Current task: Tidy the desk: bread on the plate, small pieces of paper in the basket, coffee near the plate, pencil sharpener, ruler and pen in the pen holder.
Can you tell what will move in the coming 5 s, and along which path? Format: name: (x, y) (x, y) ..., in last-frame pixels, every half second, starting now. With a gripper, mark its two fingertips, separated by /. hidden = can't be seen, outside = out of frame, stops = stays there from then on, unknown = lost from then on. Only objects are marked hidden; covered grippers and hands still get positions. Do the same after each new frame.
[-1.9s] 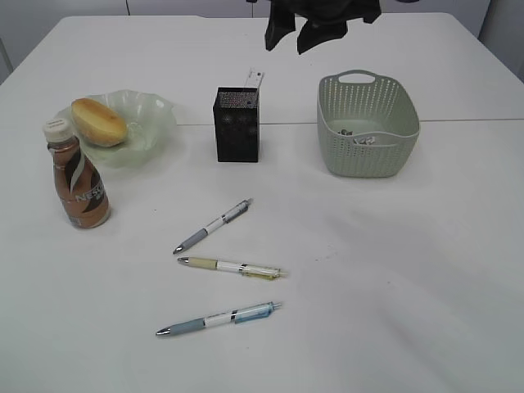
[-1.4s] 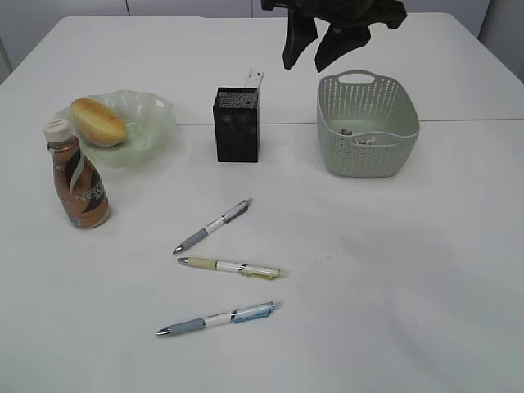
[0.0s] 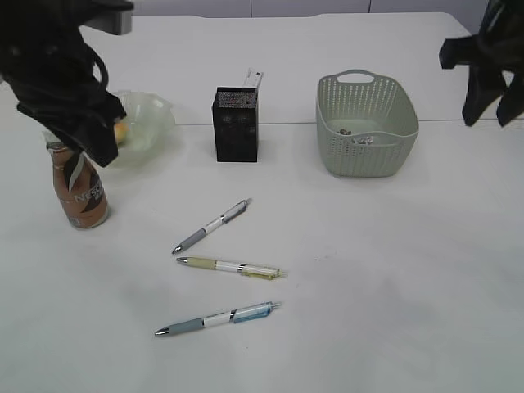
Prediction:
gray and white pen: (213, 226) (213, 226) (213, 226) (213, 226) (213, 226) (218, 221) (225, 214) (231, 208) (239, 176) (235, 156) (225, 114)
robot's left gripper: (88, 149)/(109, 159) (154, 141)/(177, 153) (196, 188)/(214, 201) (196, 208)/(213, 220) (211, 222)/(226, 235) (213, 229)/(226, 241) (216, 233)/(219, 236) (226, 221)/(229, 224) (248, 176)/(252, 178) (235, 168)/(239, 170) (227, 138)/(232, 139)
robot's right gripper: (468, 116)/(498, 116) (474, 179)/(504, 179) stops

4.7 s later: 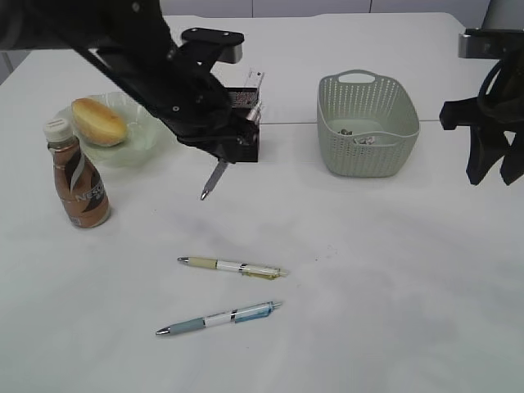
gray and white pen: (232, 151) (220, 85) (224, 60) (231, 57) (237, 60) (235, 70) hidden hidden hidden hidden hidden
robot's left gripper: (235, 155)/(239, 156) (226, 100)/(231, 101) (230, 64)/(234, 65) (234, 41)/(238, 42) (245, 64)/(249, 65) (238, 73)/(243, 73) (234, 83)/(251, 85) (236, 83)/(255, 87) (208, 88)/(228, 95) (173, 152)/(189, 161) (190, 187)/(198, 202)

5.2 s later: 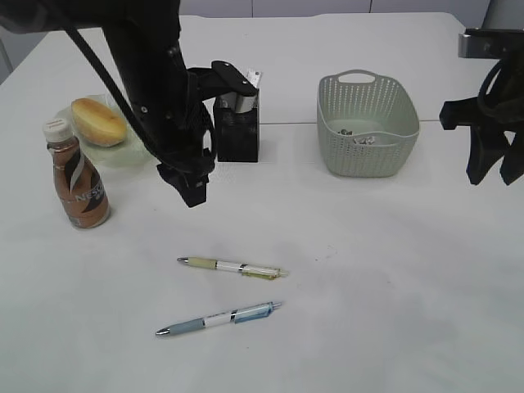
yellow and white pen: (233, 268) (233, 268) (233, 268) (233, 268) (233, 268) (233, 267) (233, 265) (238, 244) (246, 212) (231, 194) (237, 131)
robot's left gripper: (193, 188)/(201, 204) (212, 205)/(216, 220) (225, 237)/(228, 252) (228, 255)/(230, 270) (230, 261)/(232, 277) (231, 263)/(234, 277) (232, 268)/(233, 273) (244, 246)/(246, 249) (250, 213)/(254, 214) (235, 201)/(239, 202) (235, 134)/(239, 134)

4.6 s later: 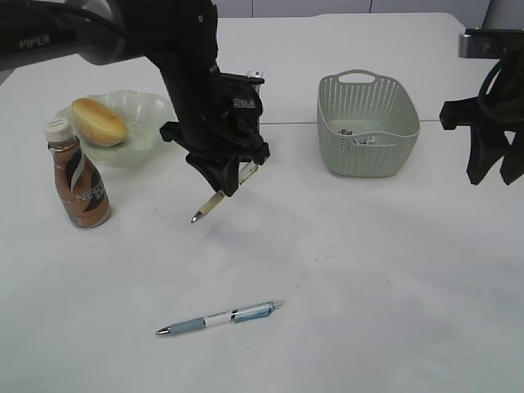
yellow and white pen: (228, 190) (240, 117) (229, 79) (221, 53) (225, 42) (230, 45) (232, 59) (234, 73) (234, 76) (235, 88) hidden
robot's left gripper: (231, 191)/(234, 192) (241, 116)/(245, 117) (237, 85)/(241, 85) (222, 43)/(226, 44) (225, 26)/(229, 26) (237, 41)/(241, 41) (238, 58)/(241, 59) (239, 75)/(243, 75) (240, 75)/(243, 76) (239, 74)/(244, 75) (234, 69)/(250, 71)

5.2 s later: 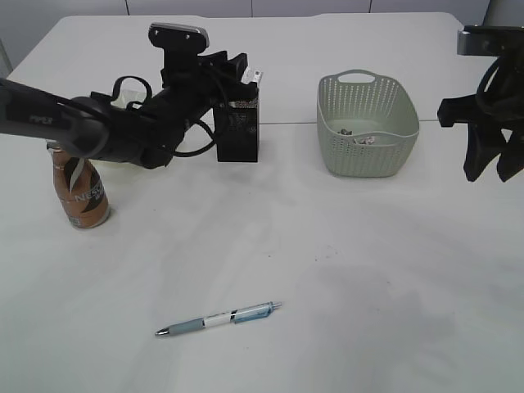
robot's left gripper: (235, 60)/(251, 62) (221, 37)/(238, 40) (152, 92)/(171, 99) (143, 168)/(159, 181) (170, 229)/(180, 249) (209, 278)/(216, 301) (235, 295)/(243, 317) (243, 297)/(251, 318) (239, 296)/(247, 314) (231, 288)/(238, 306) (219, 290)/(226, 308)
robot's right gripper: (471, 175)/(500, 175) (472, 175)/(500, 175) (471, 176)/(500, 176) (464, 177)/(493, 178) (455, 177)/(483, 179) stops

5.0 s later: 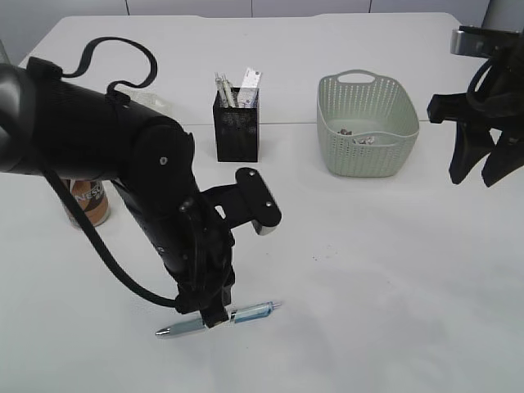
robot's left gripper: (219, 290)/(226, 308) (209, 297)/(216, 315) (207, 307)/(214, 325) (206, 317)/(213, 335) (222, 304)/(229, 321) (222, 316)/(229, 333) (222, 320)/(229, 337) (223, 321)/(230, 338) (214, 315)/(219, 332) (216, 317)/(221, 334) (219, 324)/(223, 338)

